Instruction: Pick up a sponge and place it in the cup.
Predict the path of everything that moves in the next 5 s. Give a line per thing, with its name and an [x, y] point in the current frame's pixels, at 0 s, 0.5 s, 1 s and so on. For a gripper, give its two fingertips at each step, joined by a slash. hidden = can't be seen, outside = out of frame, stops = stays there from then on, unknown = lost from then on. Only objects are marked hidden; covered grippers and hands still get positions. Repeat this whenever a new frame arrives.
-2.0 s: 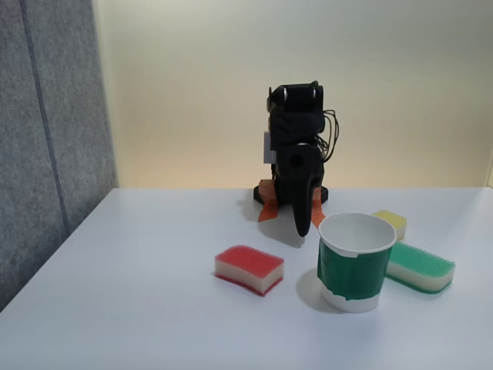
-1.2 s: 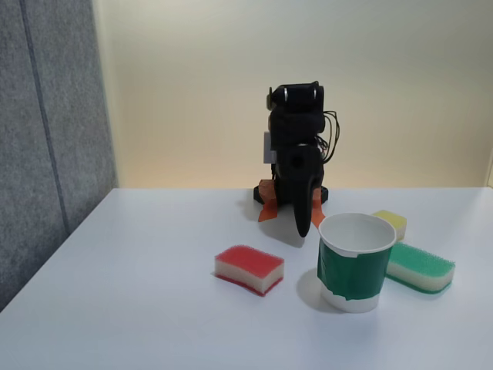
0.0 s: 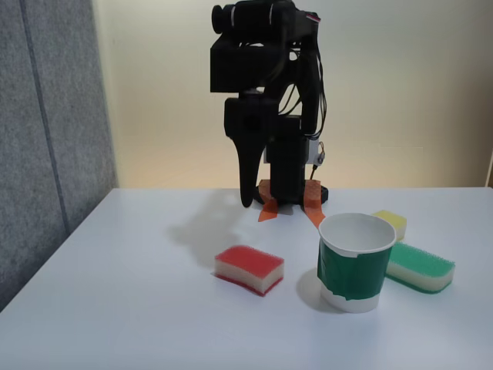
red and white sponge: [250, 269] [250, 269] [250, 269] [250, 269] [250, 269] [250, 269] [250, 268] [251, 220] [307, 169] [377, 175] [363, 197]
black robot gripper: [246, 206]/[249, 201] [231, 238]/[233, 233] [241, 251]/[243, 244] [238, 242]/[241, 236] [244, 258]/[248, 248] [242, 277]/[252, 256] [243, 279]/[251, 264] [246, 230]/[252, 217] [300, 178]/[298, 167] [372, 188]/[360, 177] [359, 209]/[348, 196]

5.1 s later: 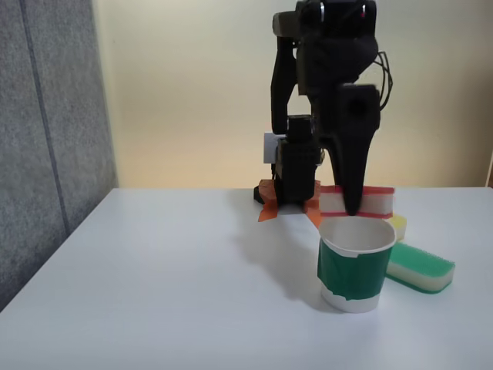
red and white sponge: [357, 202] [360, 220] stops
black robot gripper: [352, 214]/[342, 200] [358, 207]/[331, 196] [349, 193]/[330, 184] [339, 179]/[329, 173] [331, 178]/[327, 173] [320, 204]/[317, 200] [306, 230]/[305, 226] [302, 235]/[302, 230] stops

